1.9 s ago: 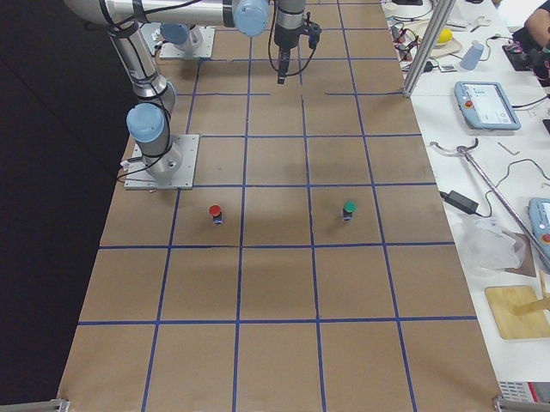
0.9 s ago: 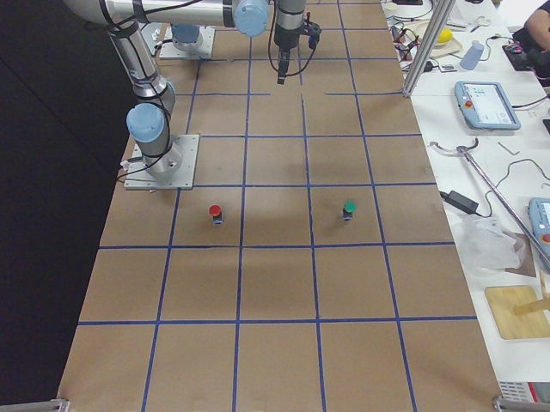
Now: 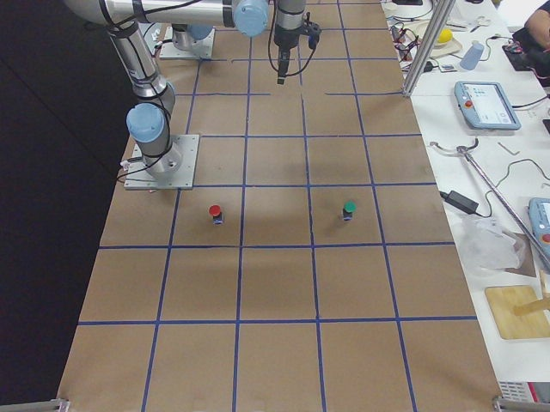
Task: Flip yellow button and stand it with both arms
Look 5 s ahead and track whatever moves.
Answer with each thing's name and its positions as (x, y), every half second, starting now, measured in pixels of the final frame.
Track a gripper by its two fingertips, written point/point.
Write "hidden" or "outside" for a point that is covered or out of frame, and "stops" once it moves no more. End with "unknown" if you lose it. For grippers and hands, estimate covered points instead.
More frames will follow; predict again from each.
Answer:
robot's left gripper: outside outside/(271, 0) (285, 1)/(272, 4) (283, 4)/(273, 6) (284, 4)/(279, 6) outside/(284, 1) (293, 2)/(289, 1) (291, 8)/(289, 4) (284, 8)/(284, 2) (277, 9)/(277, 1) (281, 1)/outside
robot's right gripper: (282, 67)/(280, 83) (282, 67)/(280, 84) (281, 67)/(280, 84) (281, 67)/(280, 84) (281, 67)/(280, 84) (281, 67)/(280, 84) (284, 70)/(282, 87) (289, 81)/(284, 98) (299, 69)/(288, 89) (313, 47)/(293, 65) (310, 28)/(288, 42)

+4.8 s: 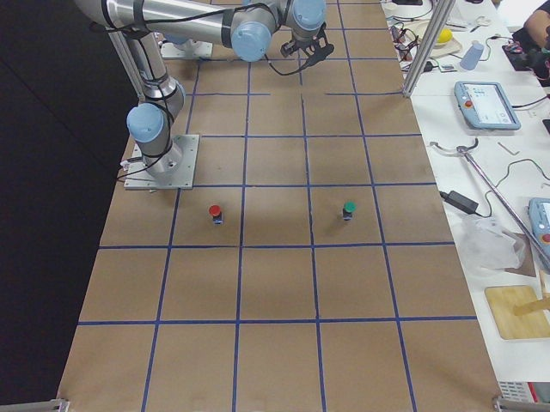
robot's right gripper: (313, 37)/(291, 52) (308, 16)/(285, 30) (301, 4)/(278, 18) outside/(275, 11) outside/(269, 8) (290, 1)/(268, 11) (289, 0)/(268, 10) outside/(271, 7) (284, 1)/(274, 5) (285, 1)/(274, 6) (291, 19)/(280, 24)

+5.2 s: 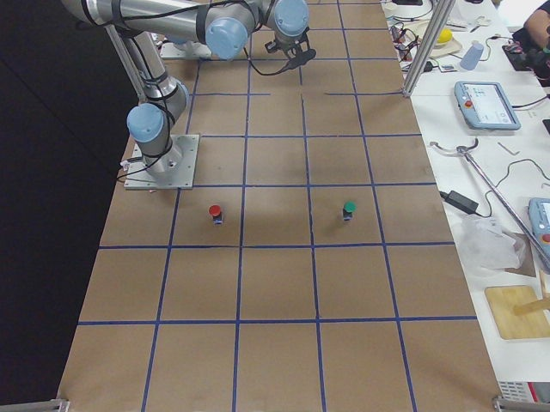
yellow push button: hidden hidden hidden (296, 190) (294, 199) (291, 204) (287, 207) (282, 210) stops
robot's left gripper: (284, 11)/outside (291, 9)/(292, 5) outside outside outside outside outside outside stops
robot's right gripper: (291, 41)/(280, 47) (285, 105)/(278, 114) (291, 149)/(288, 158) (300, 185)/(301, 195) (297, 196)/(300, 205) (292, 198)/(294, 207) (286, 204)/(288, 213) (284, 203)/(286, 217) (286, 197)/(285, 219) (297, 175)/(294, 198) (301, 137)/(295, 157)

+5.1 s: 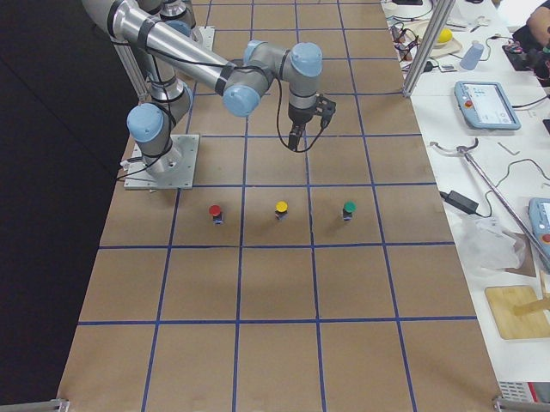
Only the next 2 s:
robot's right gripper: (302, 131)/(294, 151) (297, 99)/(291, 117) (280, 77)/(275, 94) (270, 64)/(267, 81) (268, 62)/(266, 80)

